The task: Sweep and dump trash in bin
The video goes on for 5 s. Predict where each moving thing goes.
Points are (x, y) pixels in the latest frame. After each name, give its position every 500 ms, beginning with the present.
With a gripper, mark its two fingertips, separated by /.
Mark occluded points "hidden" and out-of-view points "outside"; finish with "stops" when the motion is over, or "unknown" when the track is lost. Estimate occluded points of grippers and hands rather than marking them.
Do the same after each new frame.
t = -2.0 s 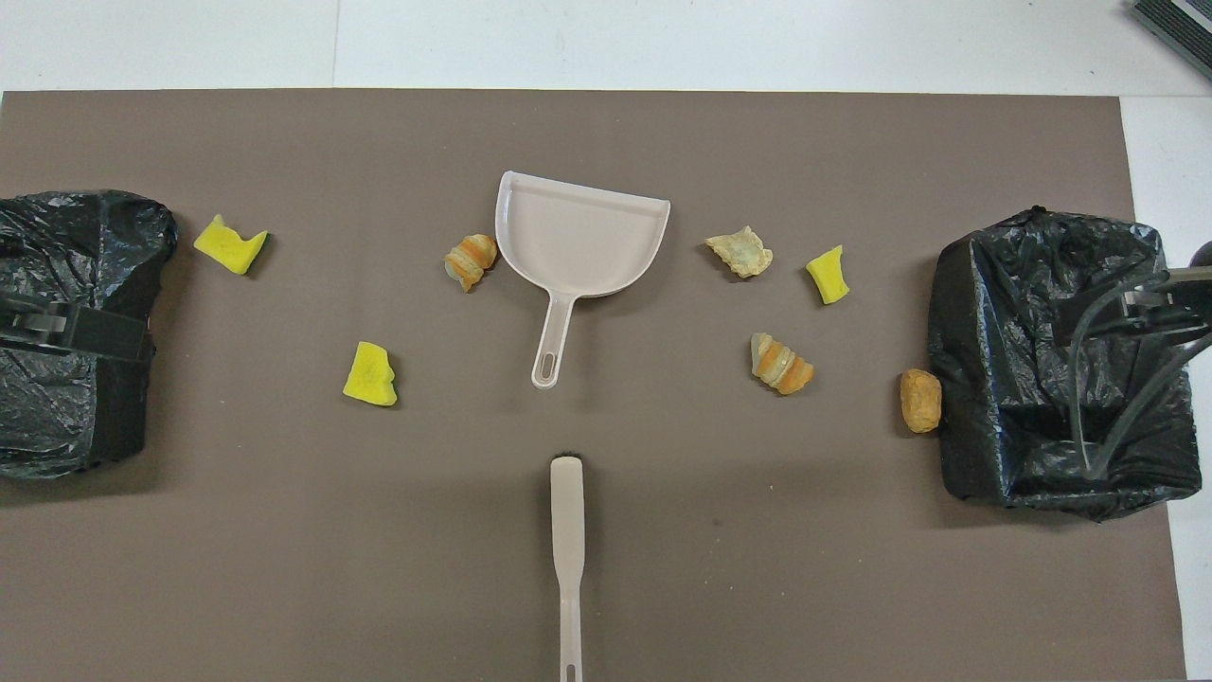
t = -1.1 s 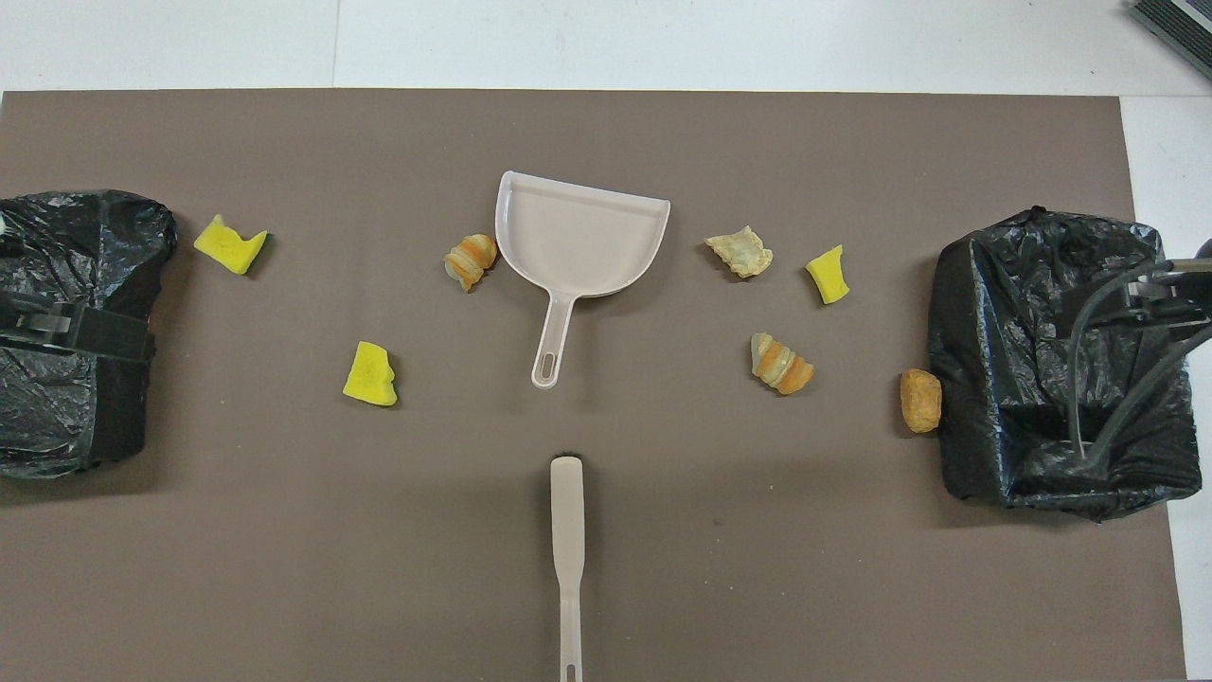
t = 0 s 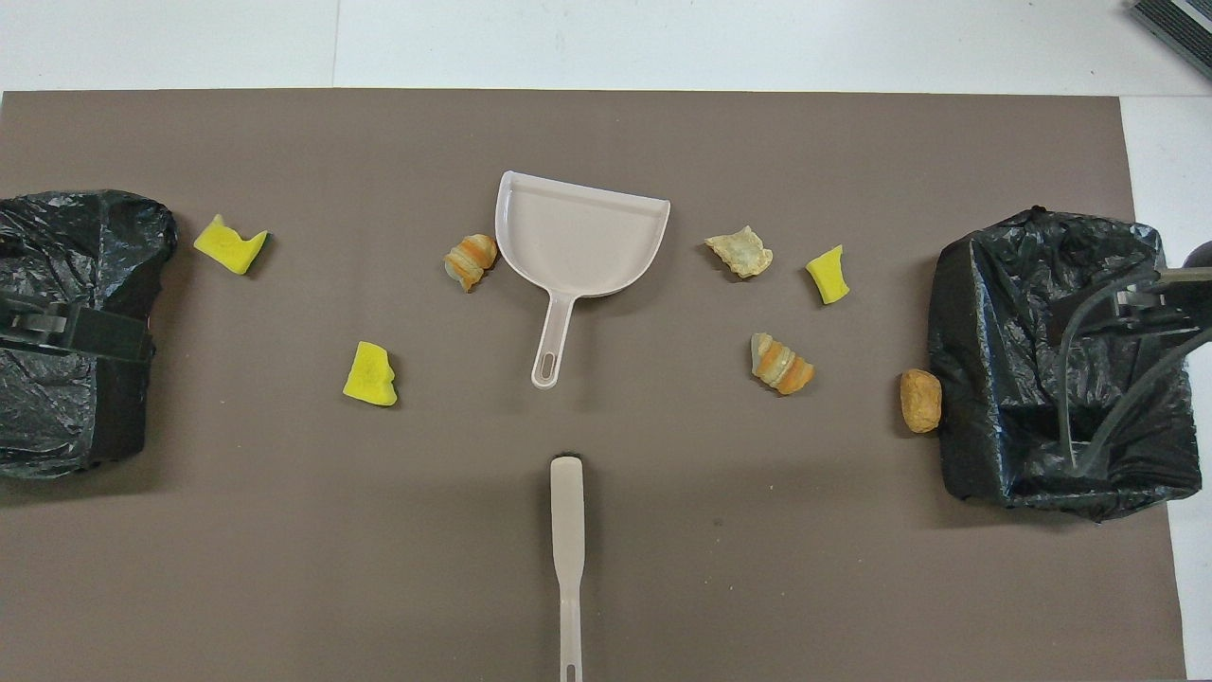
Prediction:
robot's left gripper: (135, 344)/(19, 330) (136, 345)/(19, 331) (164, 364)/(49, 346) (257, 417)/(151, 391) (383, 446)/(286, 420) (464, 486)/(374, 462) (512, 548)/(425, 525) (531, 572)/(448, 549) (563, 597)/(484, 575) (579, 620)/(504, 600) (591, 636)/(517, 617)
robot's right gripper: (1164, 334)/(1057, 333) (1162, 335)/(1055, 334) (1159, 335)/(1052, 334) (1157, 336)/(1051, 335) (1155, 337)/(1048, 337) (1144, 338)/(1038, 340) (1136, 339)/(1030, 341) (1074, 330)/(971, 339) (933, 311)/(838, 315) (792, 310)/(708, 305) (712, 331)/(636, 313)

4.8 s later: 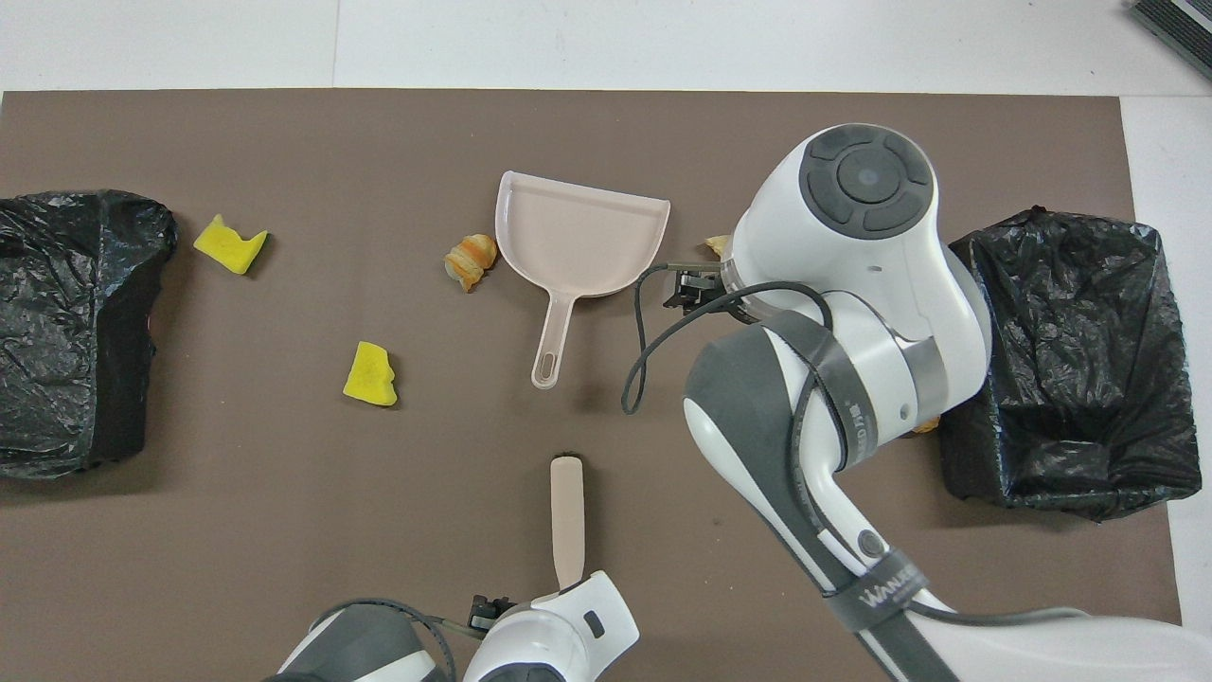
beige dustpan: (578, 250) (578, 250) (578, 250) (578, 250) (584, 248) (593, 239) (608, 200) (625, 211) (619, 263) (623, 321) (647, 350)
beige hand brush: (568, 566) (568, 566) (568, 566) (571, 566) (574, 567) (576, 569) (574, 570) (549, 564) (466, 505) (360, 439) (244, 354)
robot's left gripper: (587, 633)/(513, 614) (595, 636)/(522, 619) (600, 643)/(528, 629) (578, 639)/(556, 635) (588, 641)/(547, 634) (587, 642)/(548, 635) (576, 640)/(556, 637) (541, 615)/(519, 615) (453, 554)/(430, 555) (358, 499)/(335, 501) (263, 418)/(240, 421)
robot's right gripper: (743, 324)/(664, 310) (647, 351)/(575, 331) (597, 352)/(530, 331) (579, 355)/(535, 343) (573, 346)/(550, 340) (580, 337)/(556, 332) (629, 302)/(603, 302) (699, 305)/(675, 316) (718, 343)/(700, 362) (741, 370)/(730, 394) (763, 334)/(761, 359)

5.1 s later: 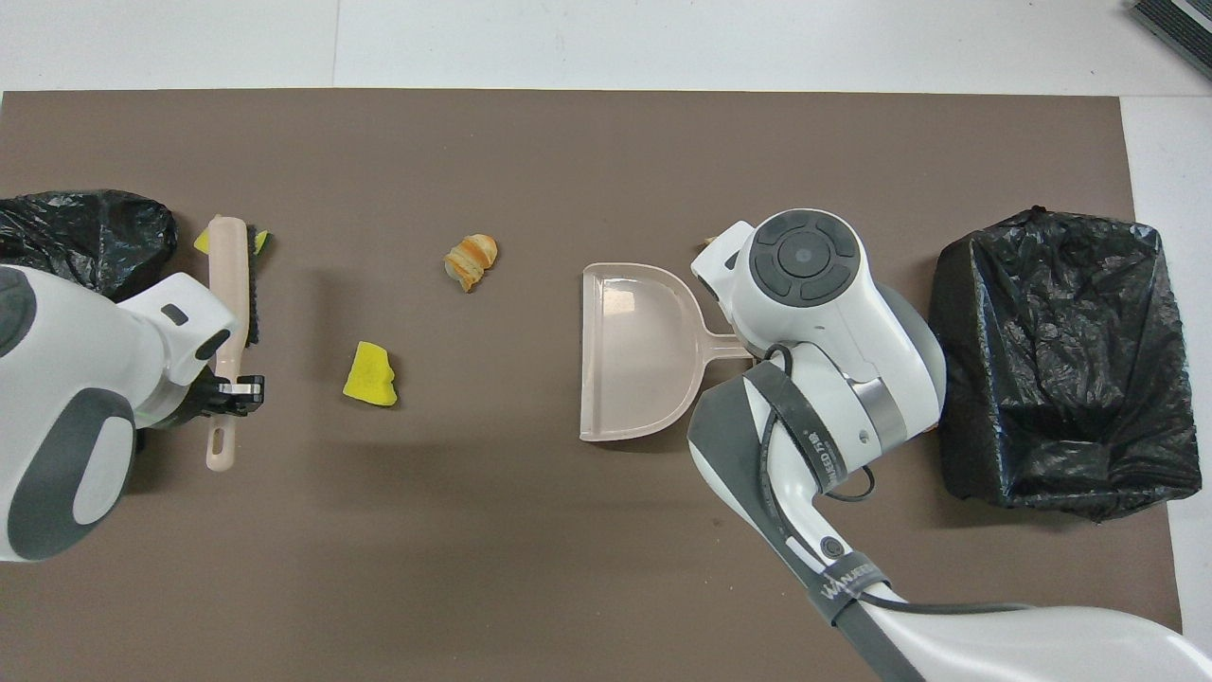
beige dustpan: (653, 350) (657, 352) (657, 352) (657, 352) (657, 352) (652, 352) (638, 354) (623, 360) stops
beige hand brush: (225, 337) (173, 294) (166, 286) (195, 314) (266, 340) (327, 375) (362, 394) (358, 398) (344, 435) (364, 442) (486, 454)
notched yellow sponge piece: (229, 244) (229, 244) (230, 245) (244, 255) (311, 284) (376, 321) (419, 343) (432, 345) (432, 345) (432, 345) (542, 350)
wedge-shaped yellow sponge piece: (369, 375) (369, 375) (369, 375) (369, 375) (369, 375) (380, 381) (411, 397) (415, 402) (415, 402) (420, 400) (533, 409)
robot's left gripper: (243, 406)/(219, 408) (179, 358)/(155, 357) (164, 343)/(141, 342) (192, 373)/(170, 371) (263, 390)/(242, 388) (331, 435)/(311, 434) (378, 453)/(356, 452) (357, 455)/(335, 455) (341, 505)/(320, 506) (369, 495)/(349, 497) (509, 504)/(490, 505)
robot's right gripper: (767, 332)/(767, 357) (772, 333)/(772, 358) (772, 334)/(772, 359) (772, 334)/(772, 359) (772, 333)/(772, 358) (769, 332)/(769, 357) (746, 334)/(747, 359) (736, 337)/(737, 362) (736, 338)/(736, 363) (737, 340)/(737, 365) (743, 349)/(743, 374)

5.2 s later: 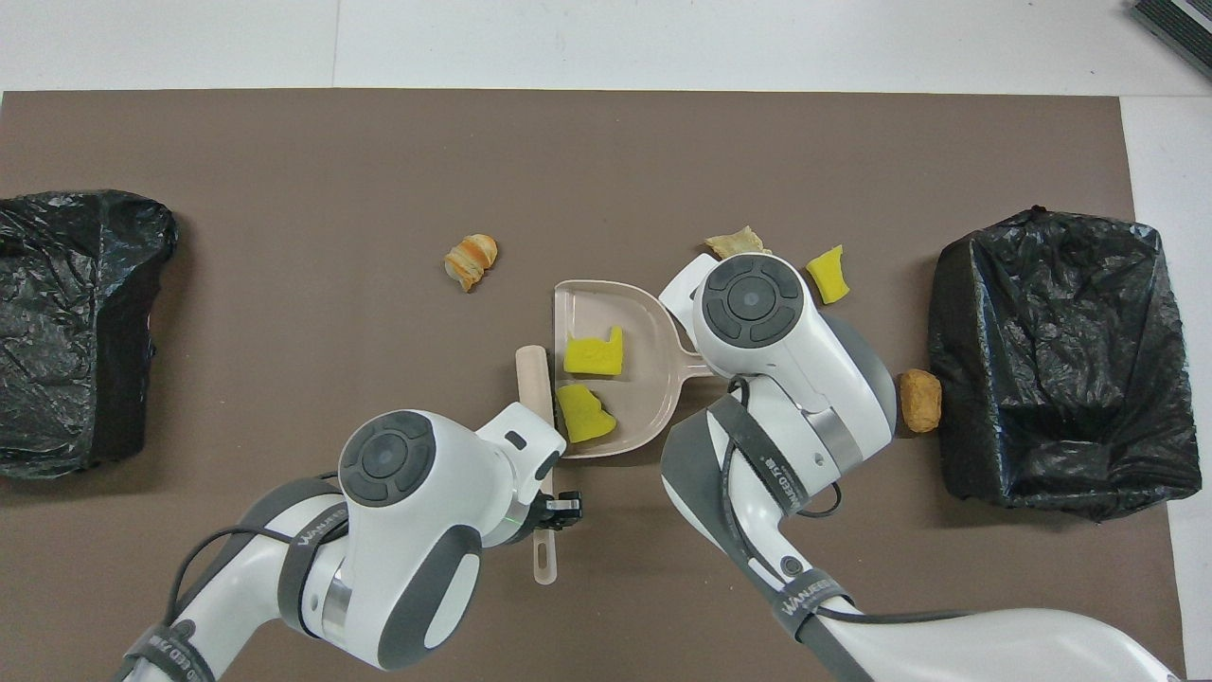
beige dustpan: (625, 368) (625, 368) (625, 368) (625, 368) (625, 368) (625, 368) (625, 368) (625, 368) (626, 367) (628, 364) (671, 328)
beige hand brush: (538, 460) (551, 440) (497, 380) (416, 306) (371, 258) (377, 277) (429, 347) (491, 407) (500, 429) (487, 454) (496, 505)
notched yellow sponge piece: (595, 352) (612, 352) (612, 352) (612, 352) (612, 352) (612, 352) (615, 354) (624, 355) (632, 353) (634, 349) (681, 316)
wedge-shaped yellow sponge piece: (585, 413) (607, 419) (604, 420) (604, 421) (604, 421) (604, 421) (604, 421) (612, 420) (624, 417) (626, 414) (666, 380)
striped croissant piece: (470, 260) (470, 260) (470, 260) (470, 260) (470, 260) (470, 260) (518, 323) (573, 387) (584, 392) (585, 387) (624, 349)
robot's left gripper: (552, 516)/(532, 518) (595, 518)/(576, 520) (516, 450)/(496, 449) (402, 367)/(382, 361) (345, 315)/(328, 305) (354, 326)/(339, 314) (383, 385)/(371, 371) (466, 464)/(454, 450) (476, 481)/(459, 472) (474, 509)/(453, 504) (495, 585)/(471, 583)
robot's right gripper: (742, 349)/(743, 374) (741, 350)/(741, 374) (740, 350)/(741, 374) (740, 350)/(740, 374) (740, 350)/(740, 375) (739, 350)/(740, 375) (739, 350)/(740, 375) (739, 350)/(740, 375) (739, 350)/(740, 375) (742, 347)/(742, 371) (793, 321)/(791, 347)

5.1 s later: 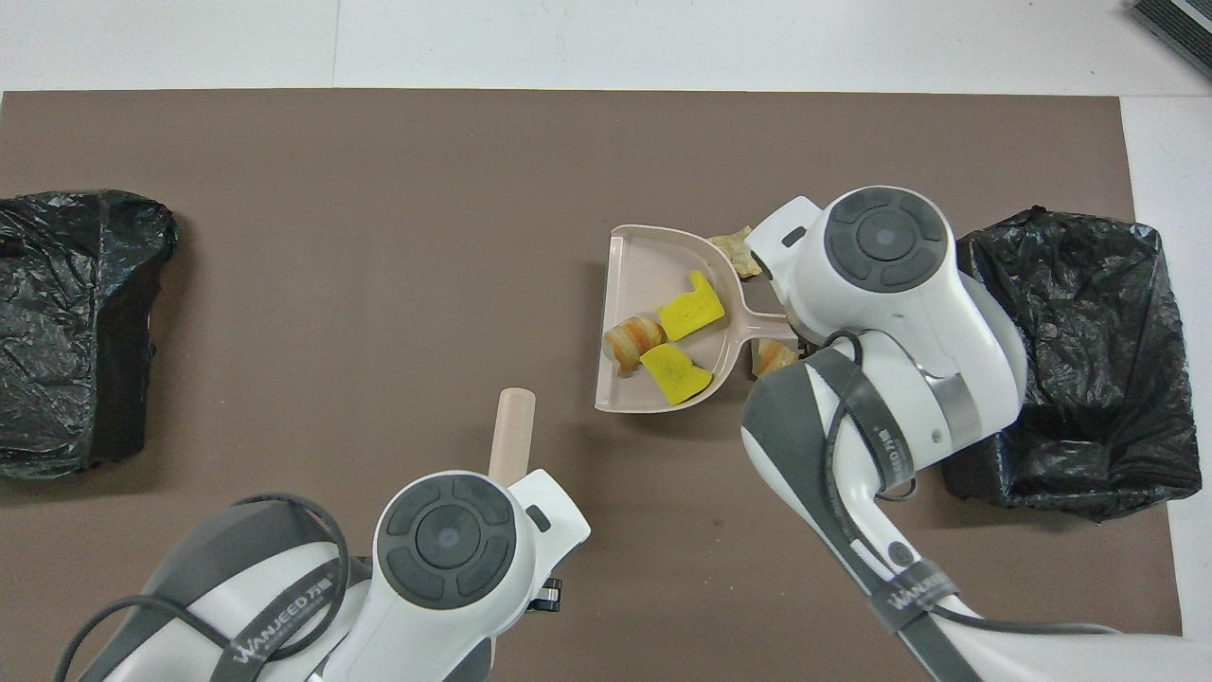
beige dustpan: (680, 320) (797, 287) (951, 265) (987, 263) (1175, 342) (1178, 348) (1200, 323) (1187, 322) (1167, 308) (1090, 285) (910, 242)
beige hand brush: (498, 515) (506, 553) (532, 580) (534, 584) (542, 589) stops
notched yellow sponge piece: (691, 309) (807, 274) (961, 251) (996, 250) (1179, 328) (1128, 331) (1110, 319) (1108, 322) (1108, 322) hidden hidden
wedge-shaped yellow sponge piece: (674, 373) (791, 343) (941, 323) (977, 322) (1166, 399) (1131, 409) (1166, 394) (1076, 388) hidden (1098, 381) hidden
striped croissant piece: (633, 341) (741, 310) (888, 286) (924, 286) (1083, 363) (1020, 358) (1019, 360) (1019, 360) (1019, 360) hidden hidden
robot's left gripper: (501, 595)/(477, 593) (512, 622)/(490, 622) (551, 652)/(530, 654) (552, 655)/(532, 657) (555, 659)/(535, 661) (568, 659)/(515, 664) (549, 631)/(487, 639) (479, 541)/(395, 549) (441, 479)/(351, 485) (361, 414)/(270, 407) (288, 384)/(195, 369)
robot's right gripper: (810, 315)/(807, 342) (938, 277)/(936, 304) (1132, 260)/(1129, 288) outside outside outside outside outside outside outside/(1191, 362) (1003, 353)/(974, 366)

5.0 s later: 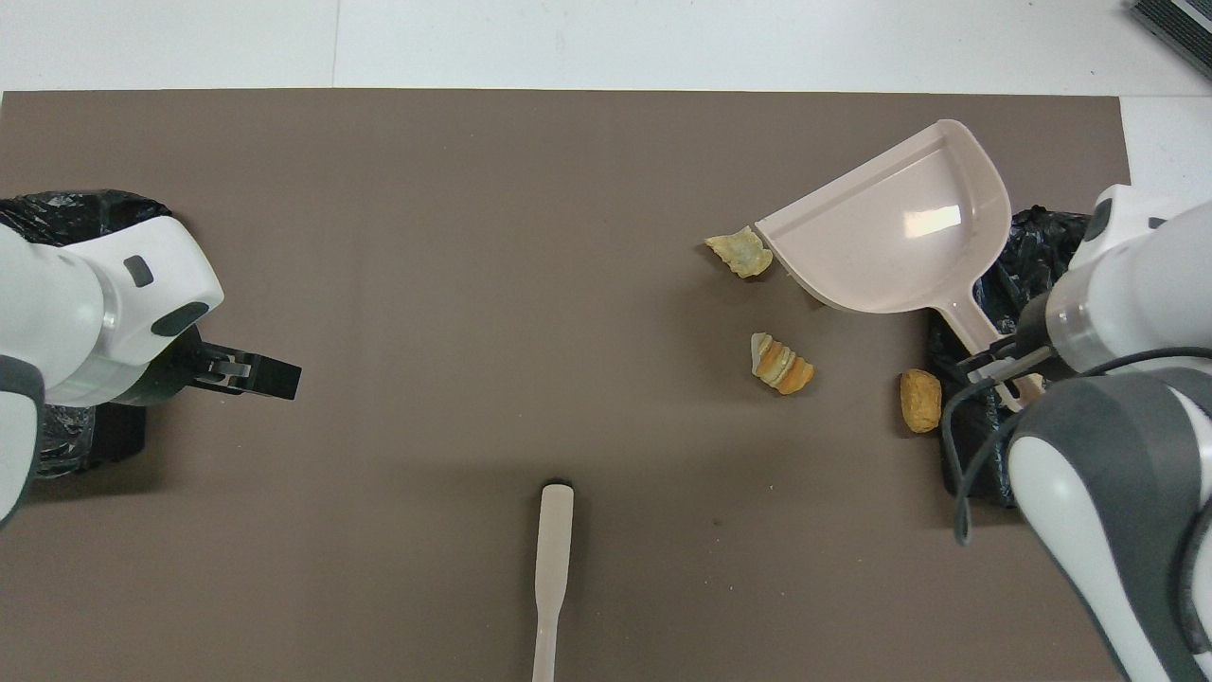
beige dustpan: (903, 241) (778, 239) (635, 238) (578, 241) (566, 246) stops
beige hand brush: (549, 589) (549, 589) (549, 589) (549, 589) (549, 589) (549, 589) (549, 589) (549, 589) (550, 589) (557, 591) (579, 562)
robot's left gripper: (286, 383)/(193, 368) (229, 345)/(126, 331) (233, 344)/(131, 330) (224, 346)/(122, 327) (199, 340)/(95, 322) (195, 337)/(90, 319) (193, 337)/(88, 319) (173, 334)/(67, 322) stops
robot's right gripper: (996, 353)/(967, 367) (816, 346)/(787, 350) (642, 344)/(615, 343) (572, 346)/(548, 344) (603, 342)/(528, 335) (613, 454)/(532, 450) (602, 563)/(523, 558) (600, 642)/(524, 636) (586, 657)/(524, 650) (563, 652)/(542, 649) (576, 618)/(556, 611)

